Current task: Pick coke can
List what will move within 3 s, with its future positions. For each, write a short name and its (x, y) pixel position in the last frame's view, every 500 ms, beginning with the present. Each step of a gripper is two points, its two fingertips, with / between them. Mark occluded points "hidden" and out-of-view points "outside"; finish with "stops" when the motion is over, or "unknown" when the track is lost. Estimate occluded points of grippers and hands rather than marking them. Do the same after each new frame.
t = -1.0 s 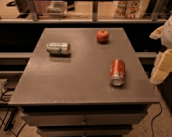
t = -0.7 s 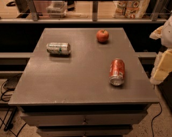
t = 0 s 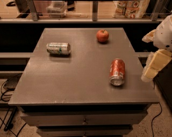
red coke can: (117, 72) (117, 72) (117, 72) (117, 72) (119, 67) (123, 59) (126, 50)
robot gripper: (145, 80)/(143, 40) (135, 80)/(134, 44) (126, 83)/(128, 48) (120, 85)/(123, 52) (120, 81)/(123, 50) (123, 74)/(125, 43) (126, 66)/(126, 36)

